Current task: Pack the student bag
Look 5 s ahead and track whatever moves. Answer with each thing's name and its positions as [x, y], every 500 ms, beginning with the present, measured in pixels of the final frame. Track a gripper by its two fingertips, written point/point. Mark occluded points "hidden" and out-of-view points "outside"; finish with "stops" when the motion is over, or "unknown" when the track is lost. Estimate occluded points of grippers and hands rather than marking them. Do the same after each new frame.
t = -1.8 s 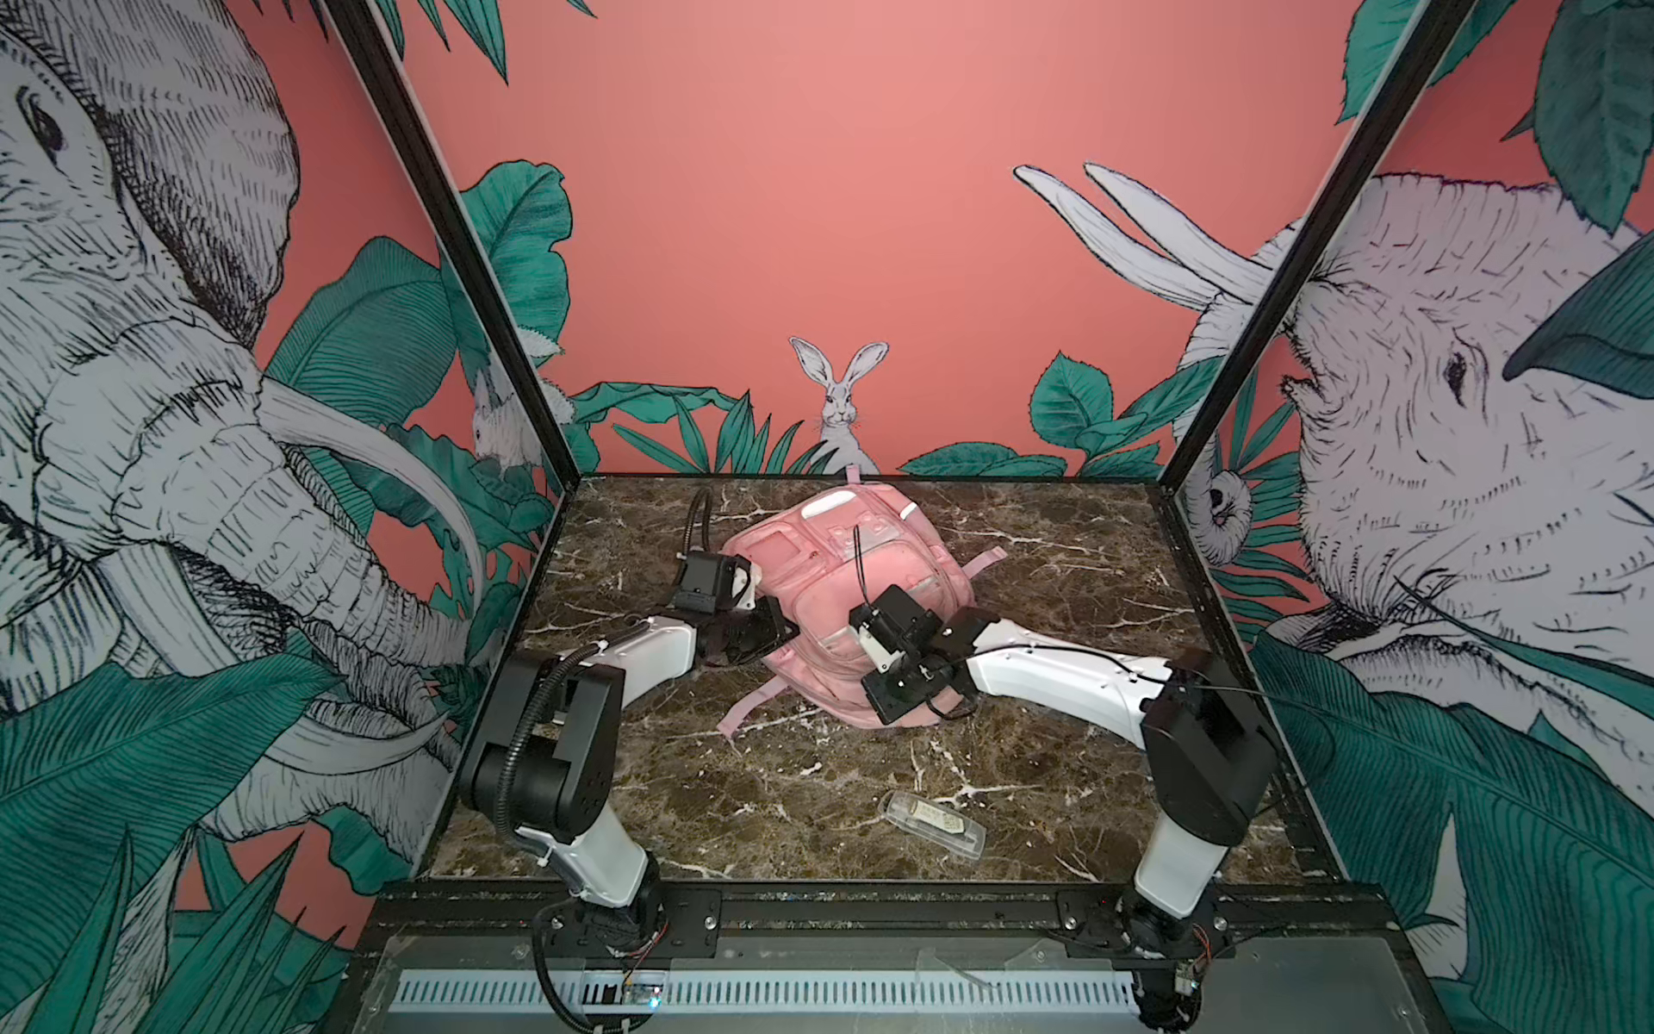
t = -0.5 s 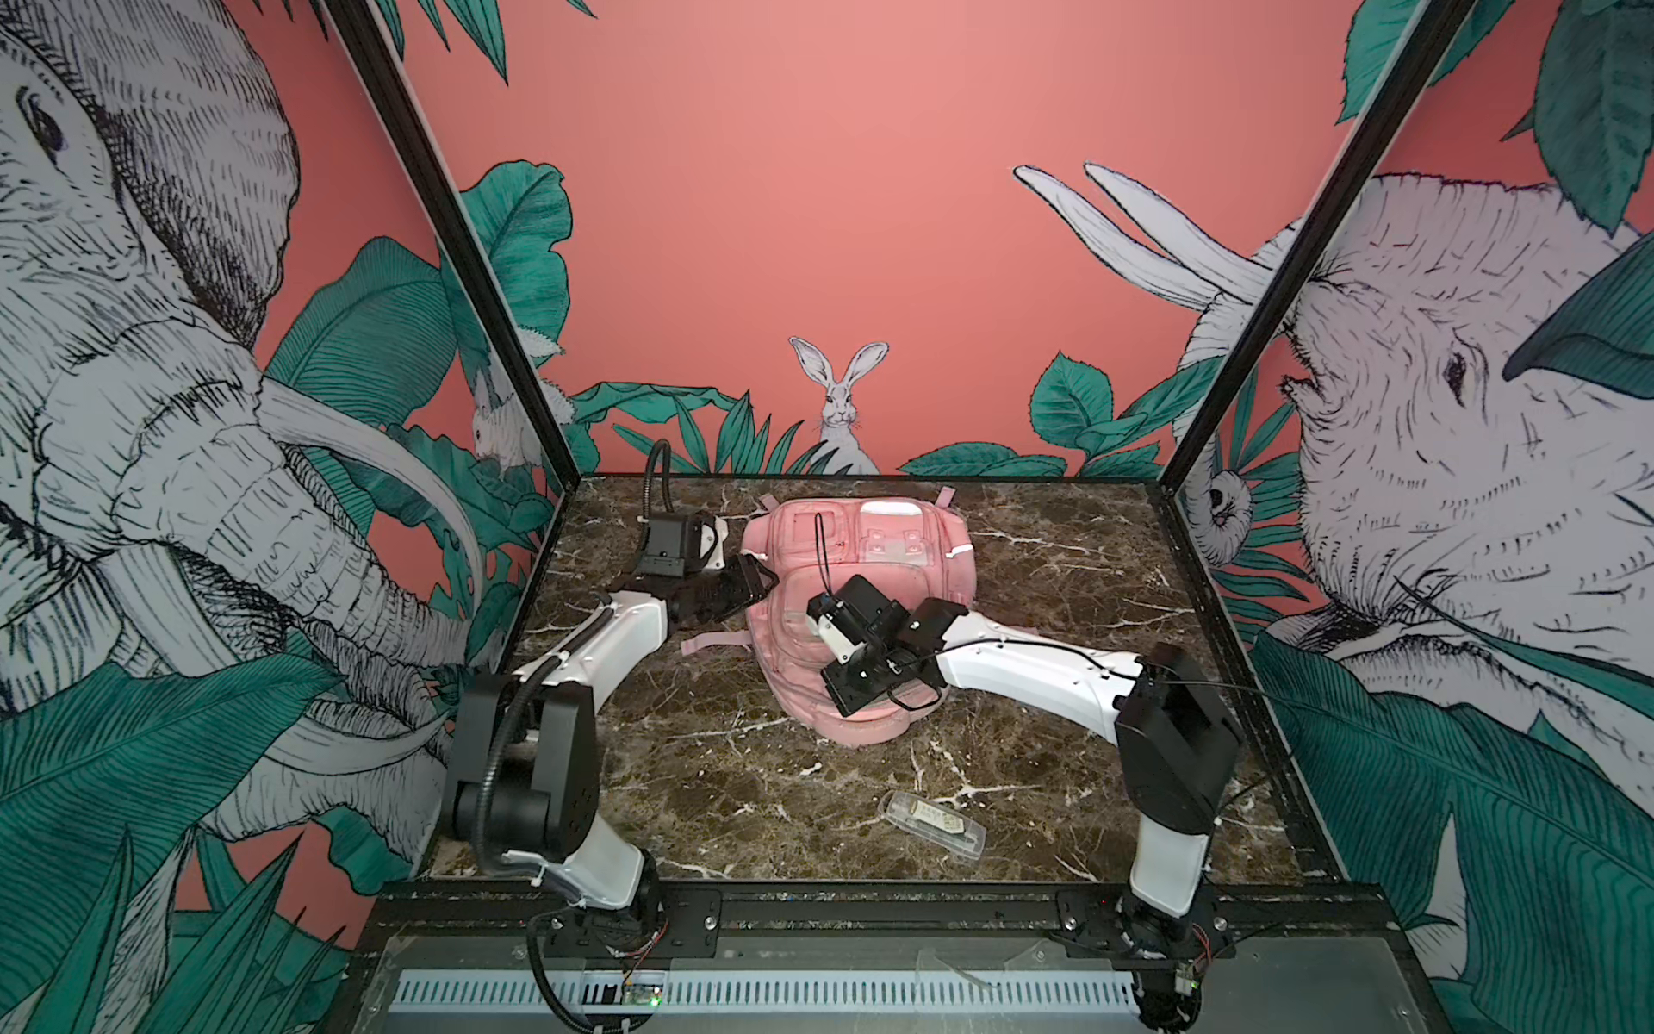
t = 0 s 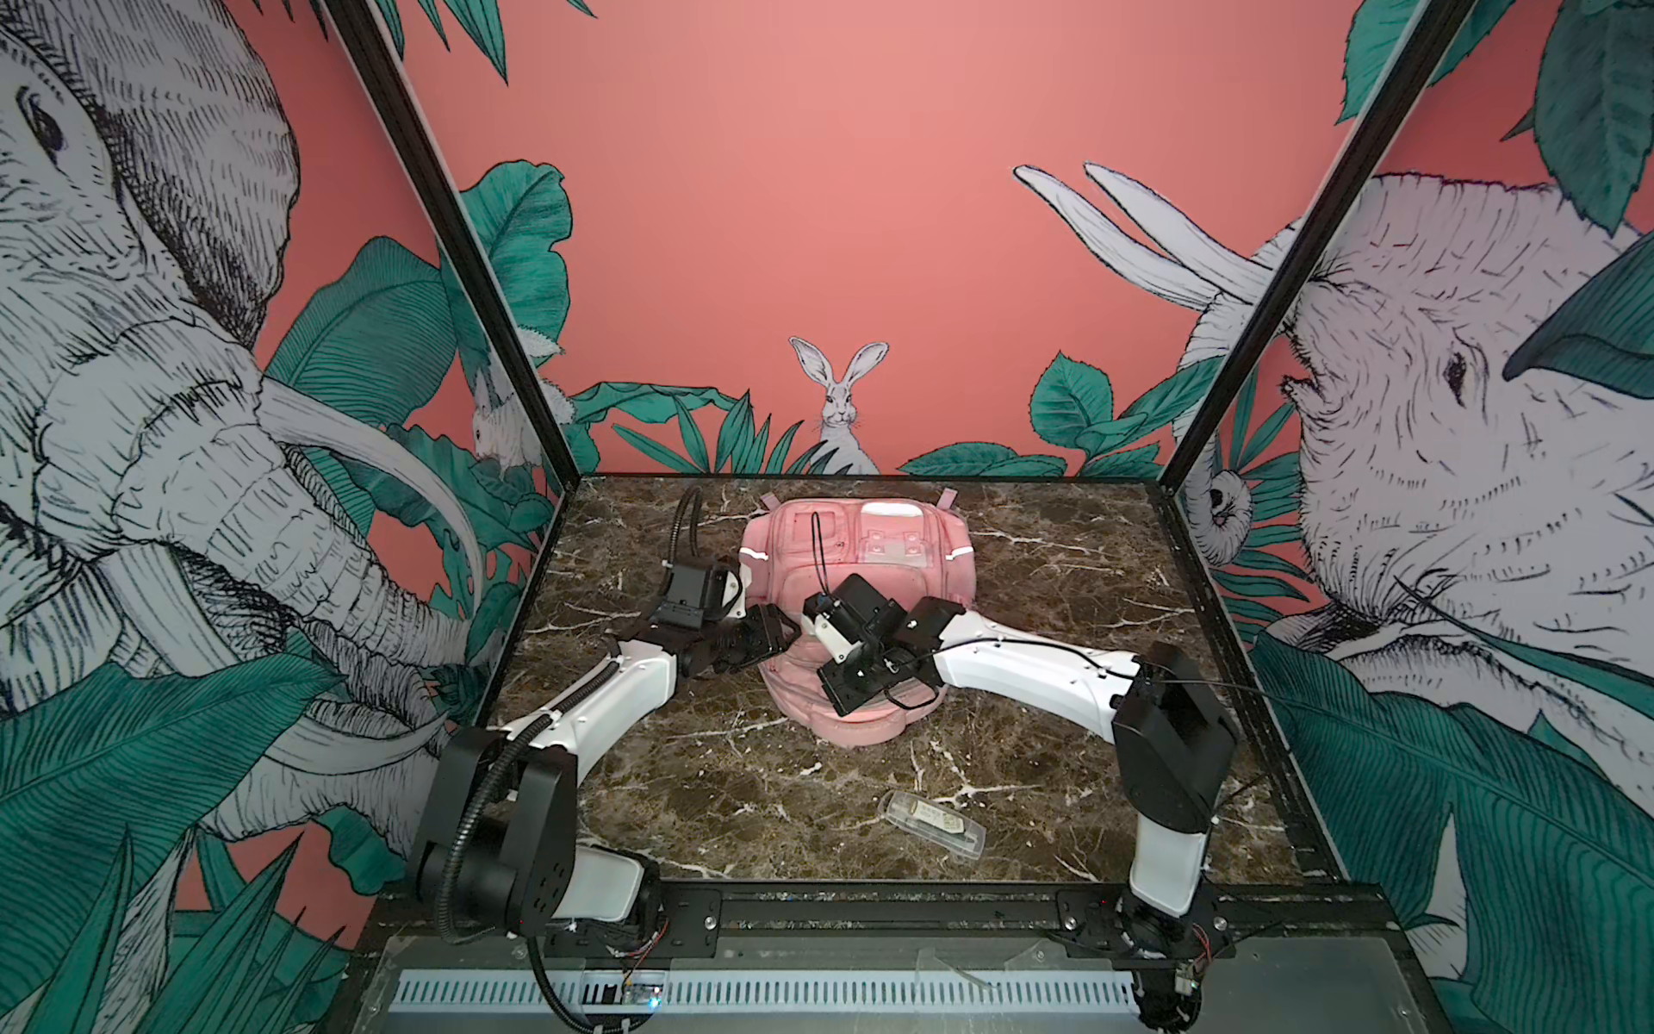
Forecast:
right gripper: [824, 685]/[835, 703] [824, 685]/[835, 703] [848, 689]/[858, 707] [872, 694]/[882, 712] [872, 694]/[883, 712] [857, 692]/[867, 710] [844, 690]/[855, 708] stops

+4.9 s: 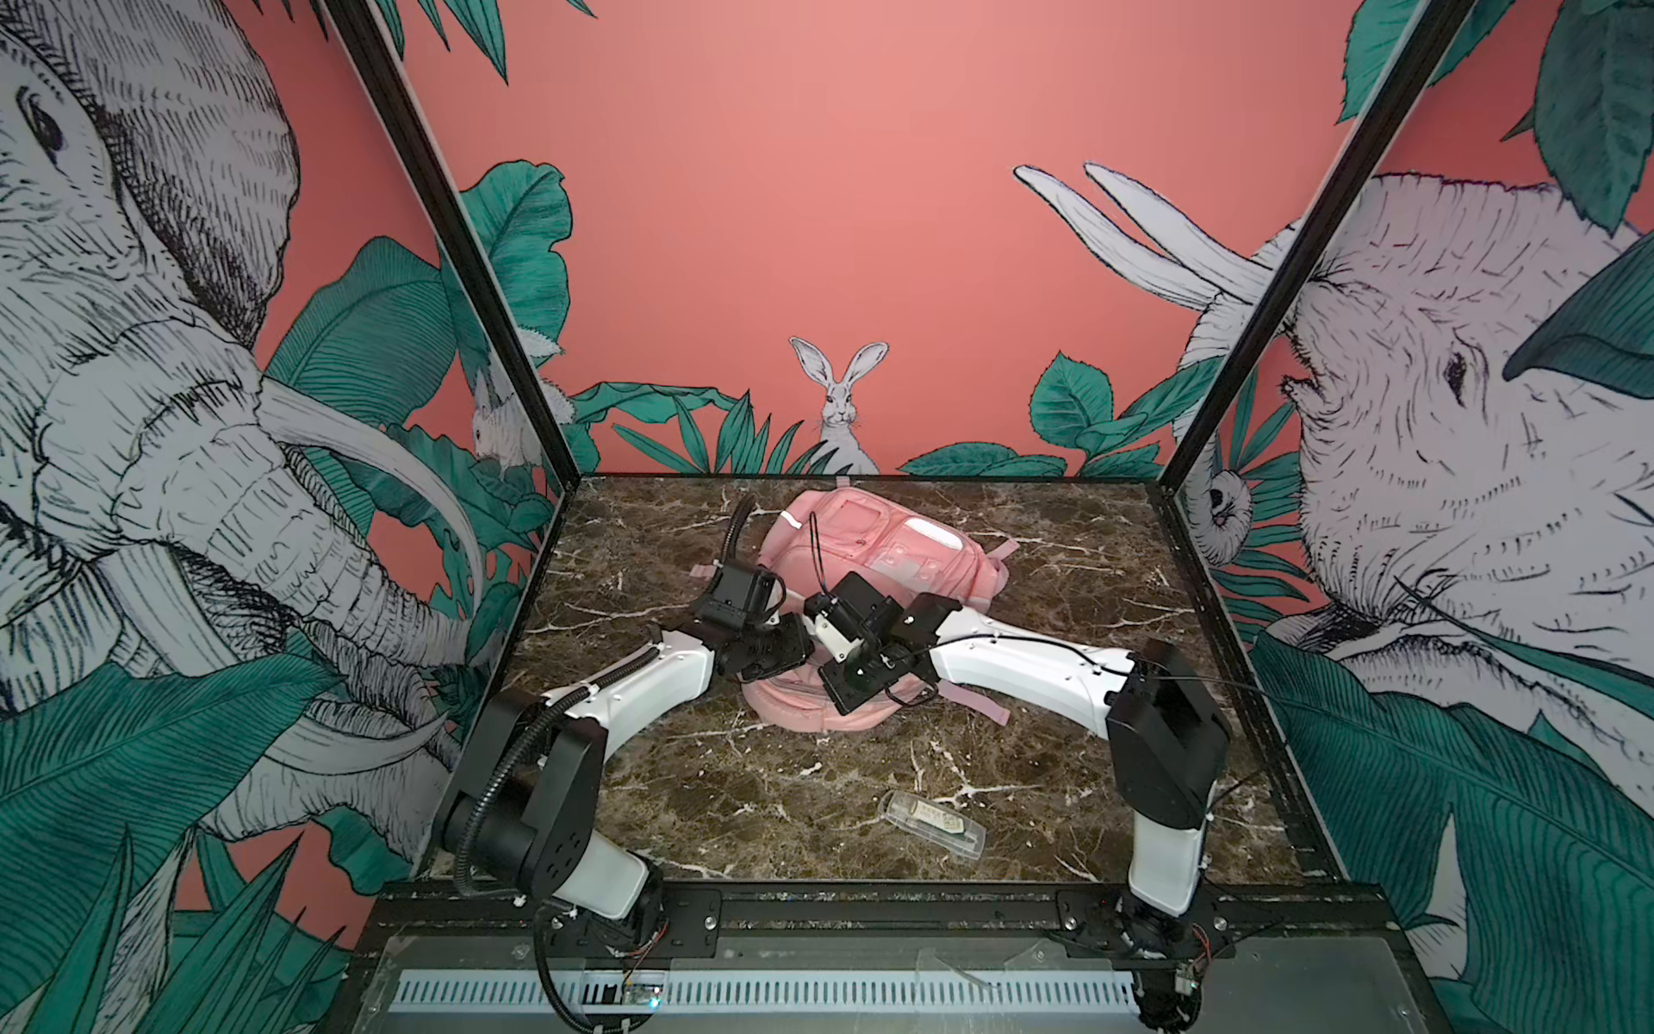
left gripper: [814, 641]/[809, 654] [797, 634]/[793, 647] [784, 629]/[782, 642] stops
right gripper: [824, 685]/[835, 703] [856, 692]/[866, 710] [878, 690]/[888, 708] [892, 680]/[902, 698] [906, 669]/[917, 687] [916, 659]/[926, 677] [923, 651]/[931, 669] [925, 649]/[933, 667] [928, 646]/[936, 664] [934, 642]/[941, 659] [943, 638]/[948, 653]

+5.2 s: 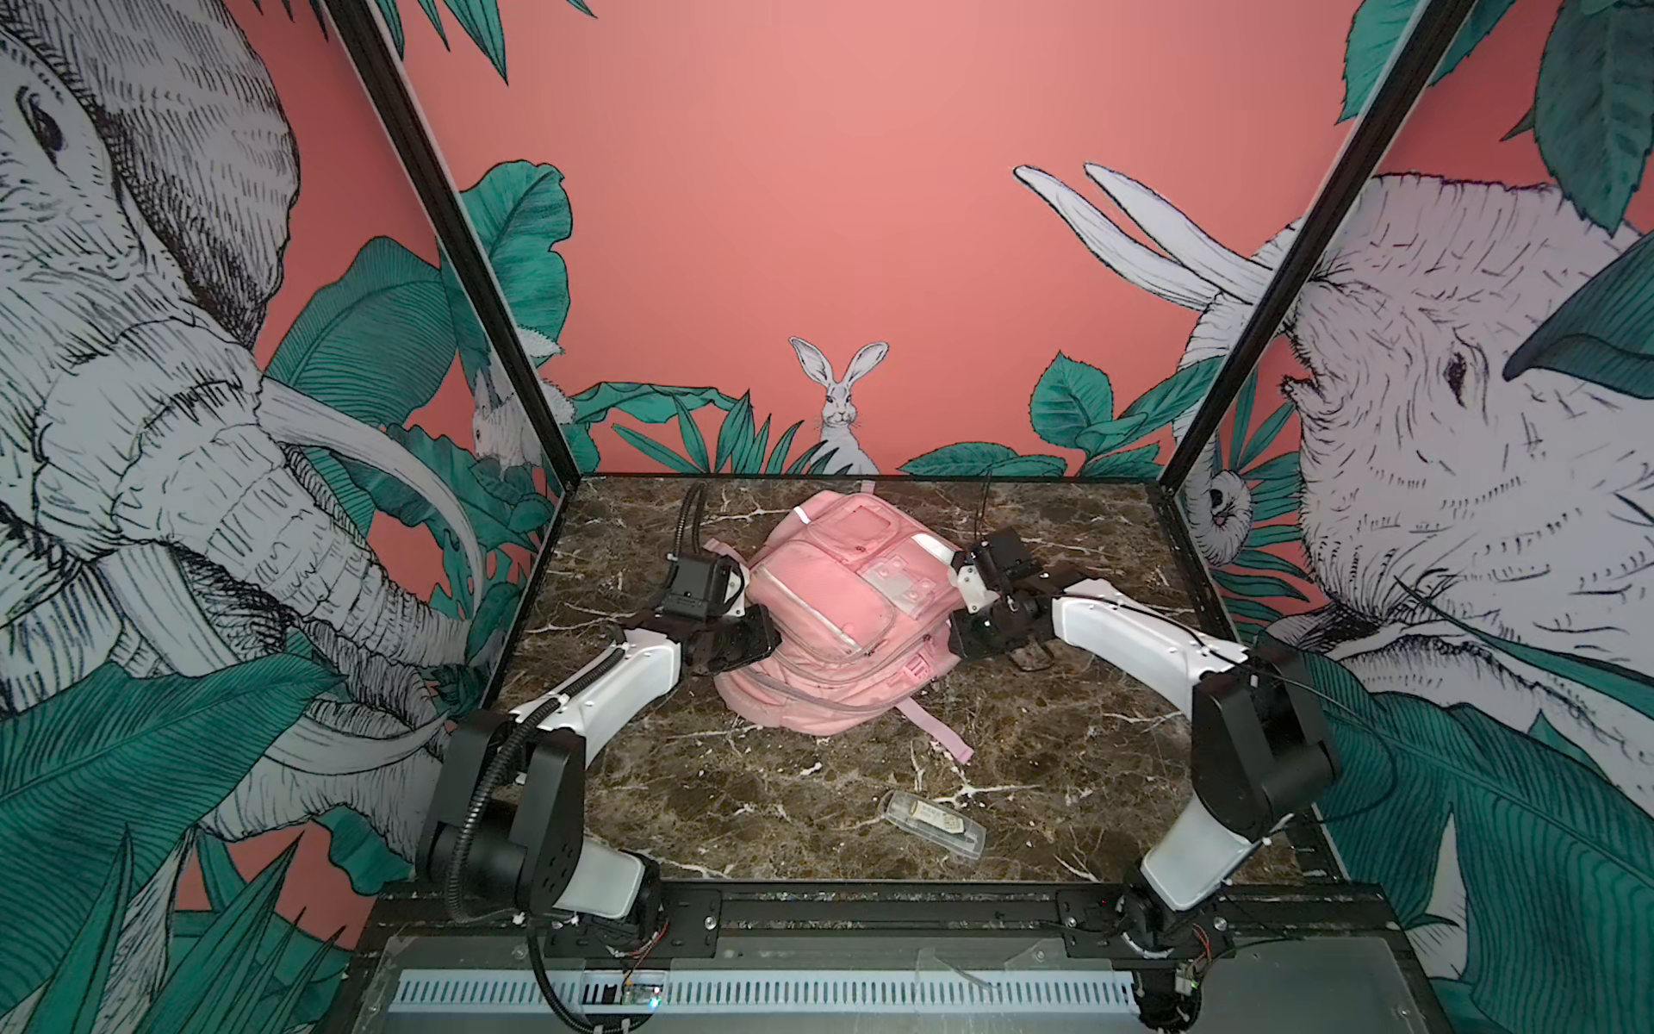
right gripper: [951, 636]/[956, 651] [910, 658]/[920, 676] [871, 659]/[892, 684] [863, 650]/[886, 673] [853, 651]/[880, 672] [860, 678]/[892, 700] [869, 687]/[900, 710] [872, 678]/[893, 700] [873, 674]/[888, 695] [872, 681]/[884, 701] [862, 688]/[874, 709]

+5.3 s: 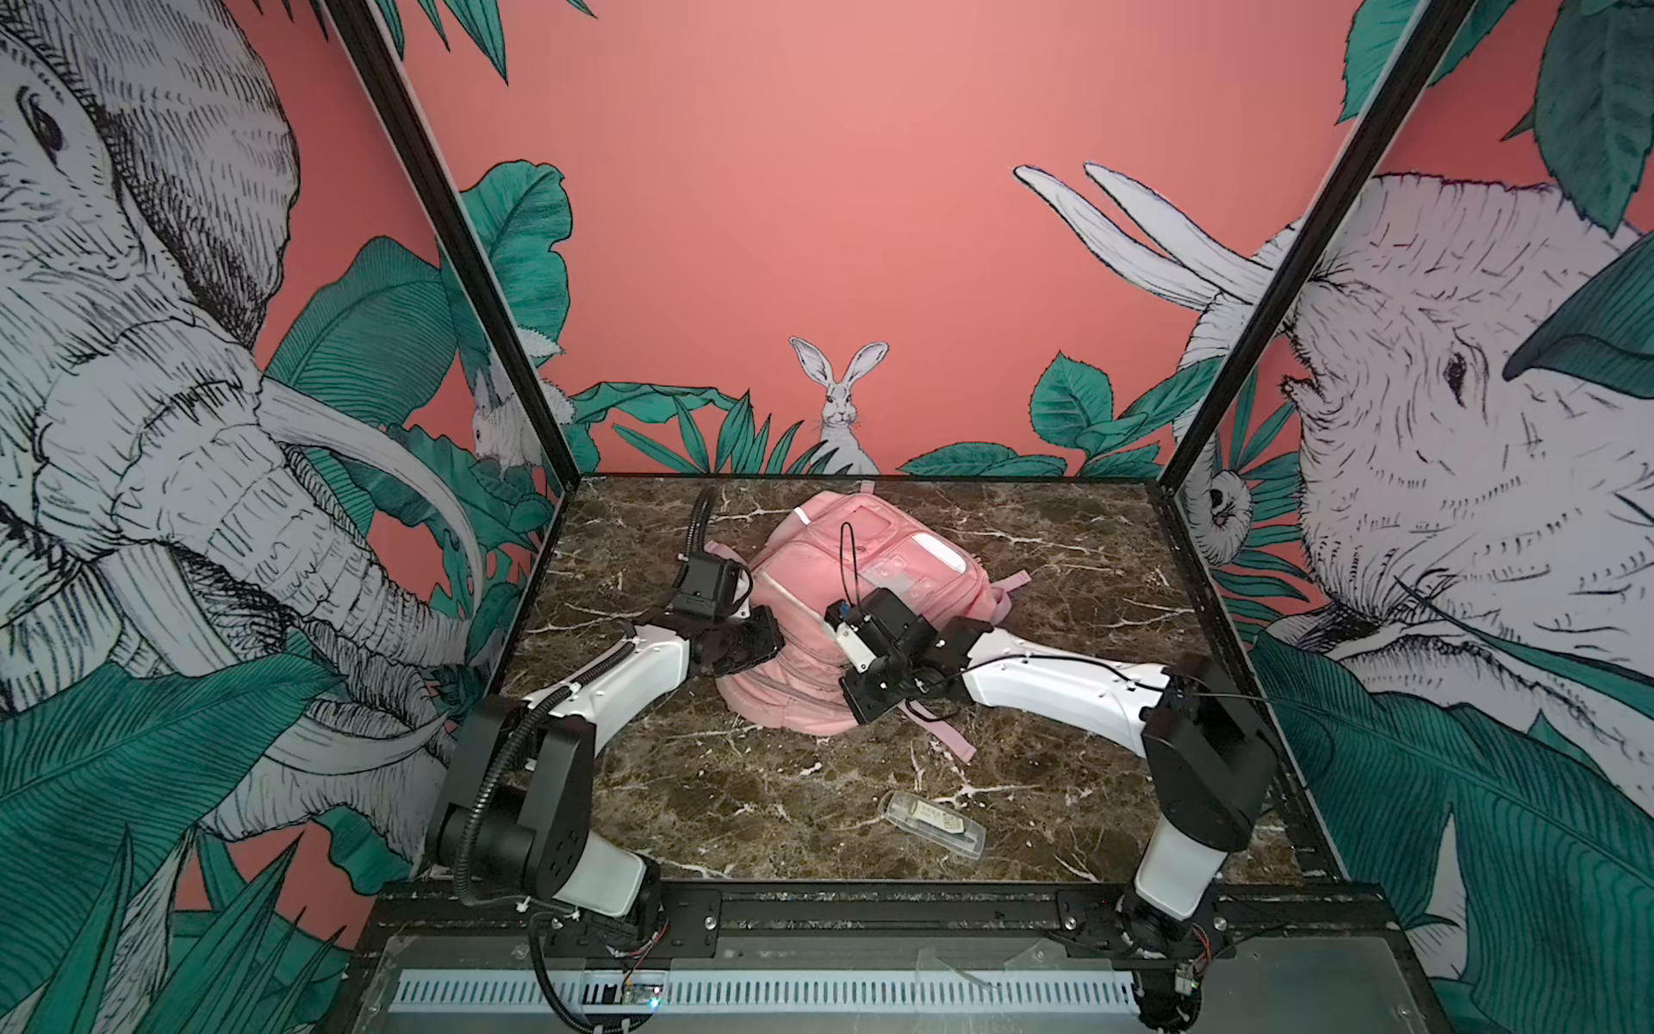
pink backpack: [850, 613] [853, 613] [879, 608] [887, 607] [893, 606] [899, 605] [886, 611] [872, 618] [862, 623] [871, 621] [881, 619]
left gripper: [783, 636]/[781, 646] [786, 638]/[783, 649] [834, 655]/[829, 668] [834, 640]/[829, 653] [830, 623]/[825, 635] [827, 605]/[822, 618] [816, 615]/[812, 628] [805, 627]/[802, 640] [798, 636]/[795, 649] [814, 636]/[810, 650] [830, 636]/[825, 651]
right gripper: [845, 695]/[858, 716] [806, 682]/[817, 701] [857, 682]/[868, 701] [875, 682]/[884, 701] [890, 682]/[898, 702] [905, 682]/[912, 703] [879, 681]/[888, 701] [852, 679]/[861, 699] [830, 677]/[840, 698] stops

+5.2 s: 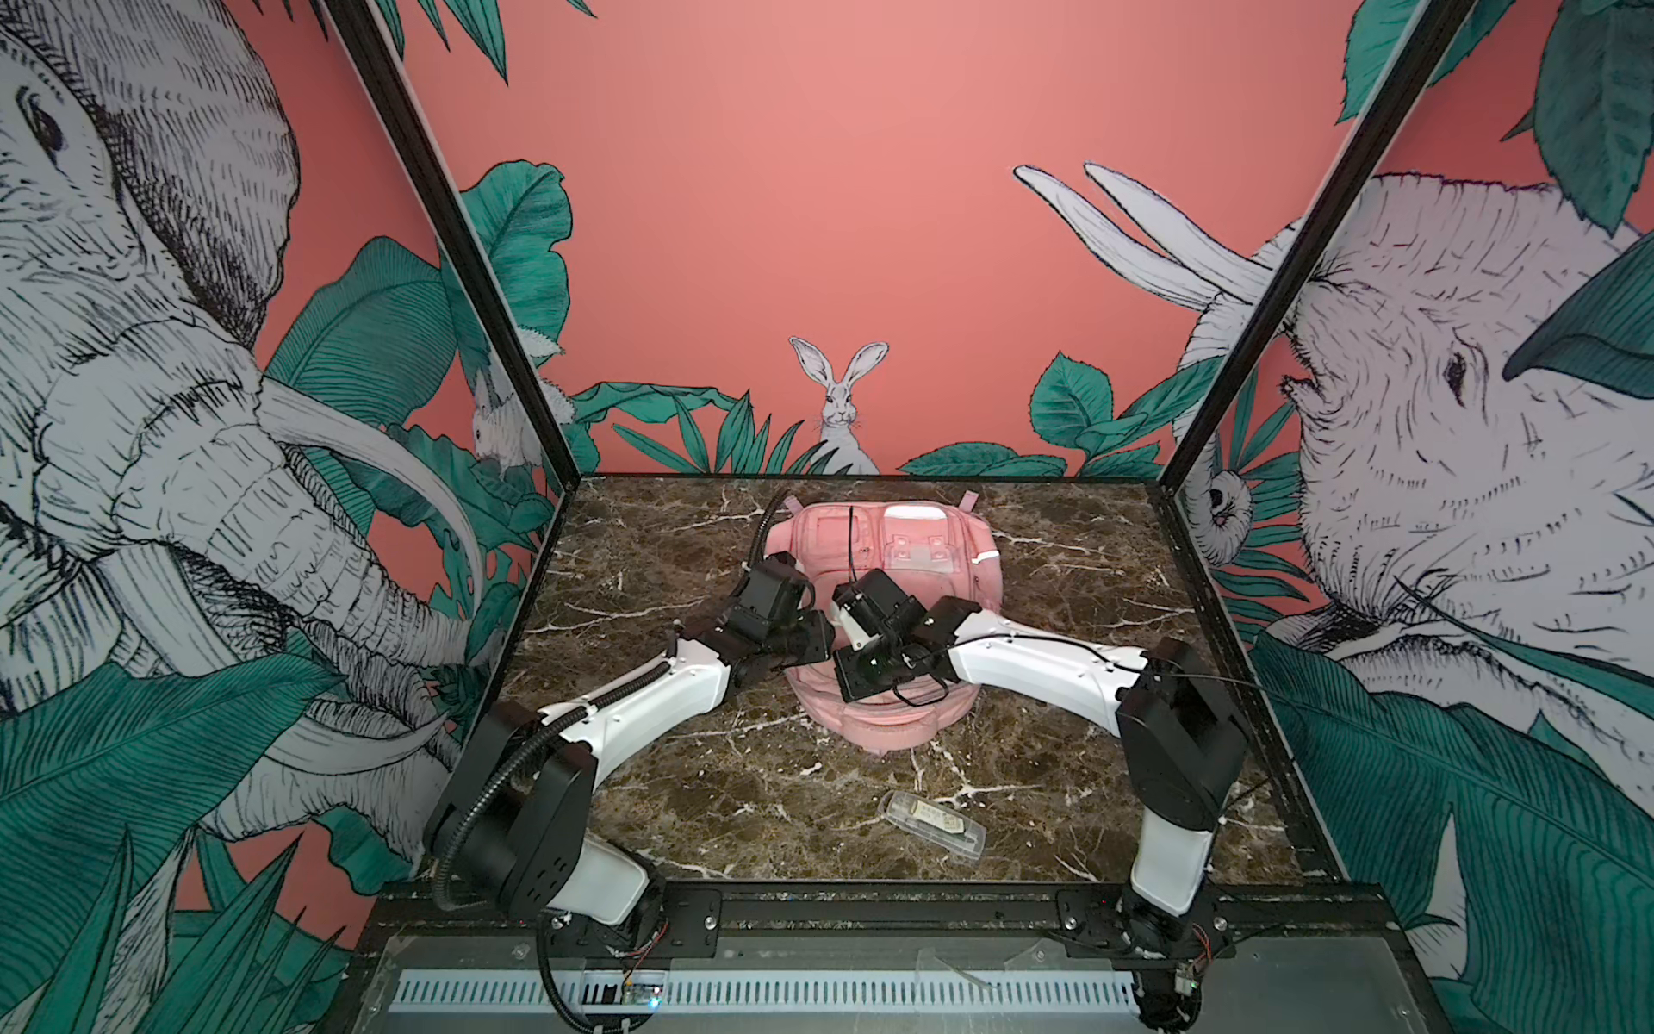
pink backpack: [884, 618] [888, 620] [891, 620] [881, 625] [860, 628] [851, 630] [850, 633] [845, 635] [836, 635] [823, 626] [841, 618]
left gripper: [835, 636]/[830, 651] [828, 595]/[823, 611] [835, 591]/[830, 604] [819, 609]/[814, 621] [798, 627]/[792, 640] [789, 629]/[784, 642] [790, 626]/[785, 639] [789, 621]/[784, 634] [783, 629]/[777, 643] [790, 648]/[783, 663] [813, 644]/[805, 657]
right gripper: [837, 677]/[845, 695] [856, 688]/[864, 706] [875, 688]/[885, 706] [877, 690]/[887, 708] [853, 698]/[864, 717] [821, 703]/[831, 721] [814, 707]/[824, 725] [801, 712]/[811, 730] [803, 704]/[813, 721] [855, 674]/[865, 690] [865, 687]/[876, 705]

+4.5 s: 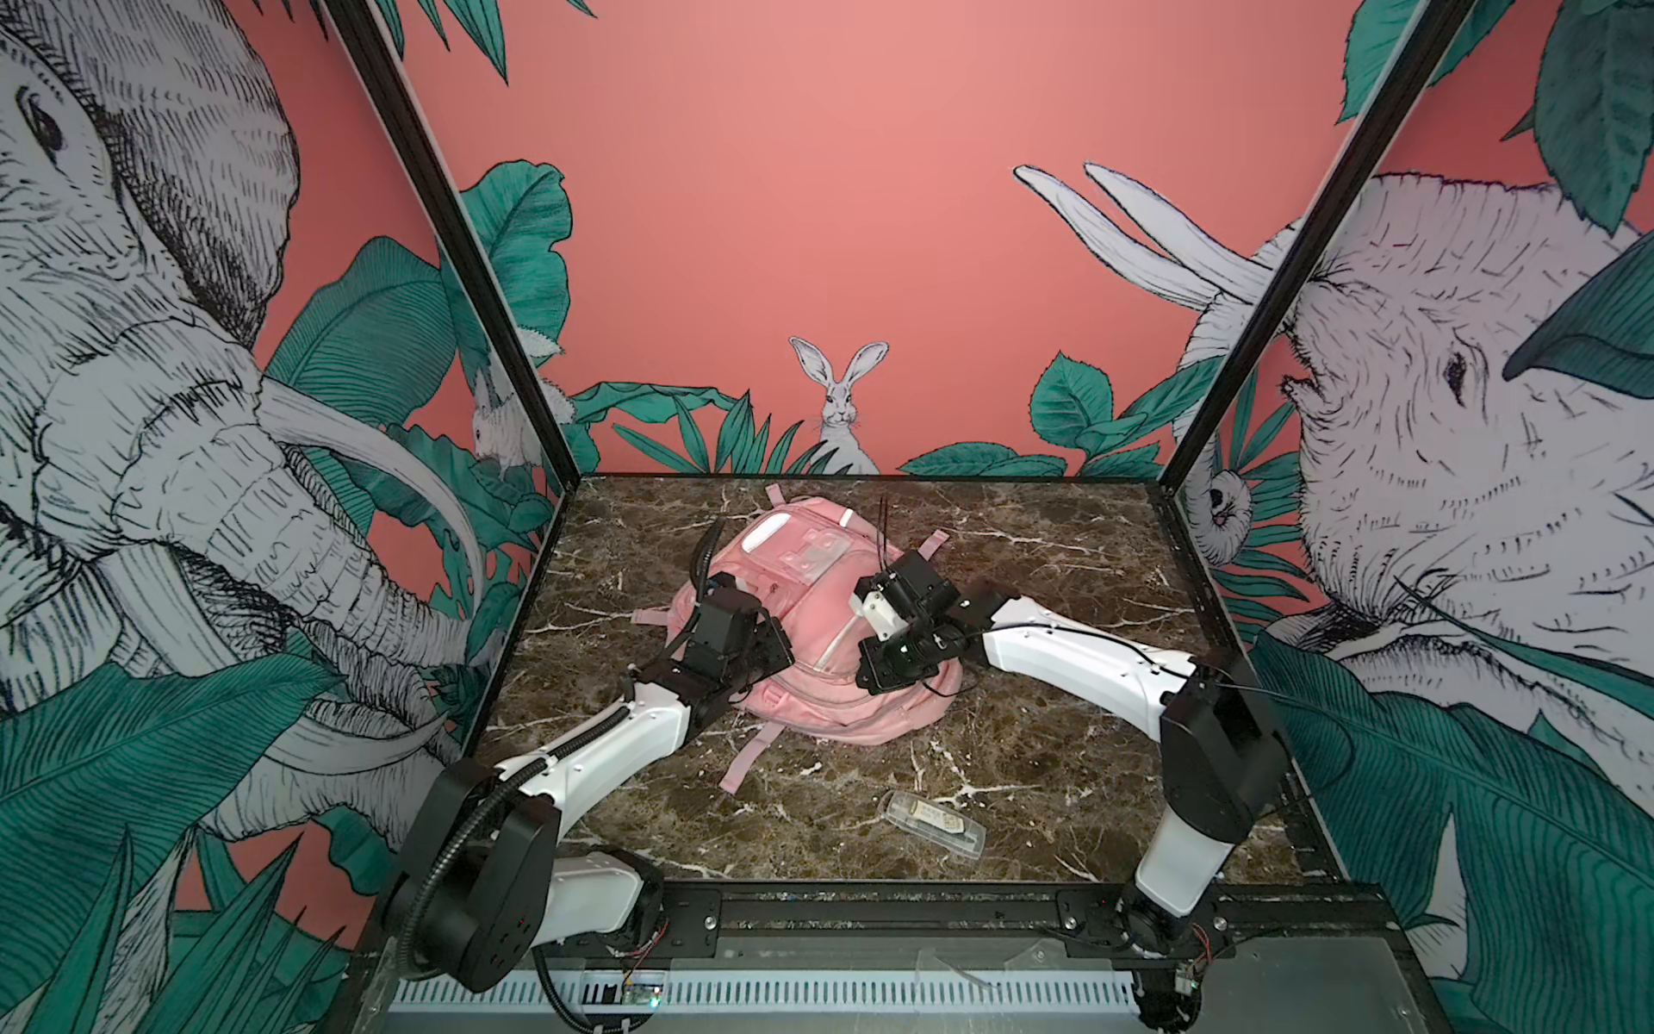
left gripper: [791, 649]/[783, 664] [814, 644]/[806, 657] [811, 638]/[804, 654] [808, 641]/[800, 655] [798, 648]/[790, 662] [795, 658]/[788, 671] [817, 663]/[809, 676] [830, 659]/[822, 672] stops
right gripper: [858, 672]/[868, 688] [866, 688]/[876, 706] [835, 703]/[845, 721] [832, 702]/[841, 719] [826, 699]/[835, 715] [847, 684]/[855, 700] [886, 674]/[897, 692] [897, 690]/[907, 708] stops

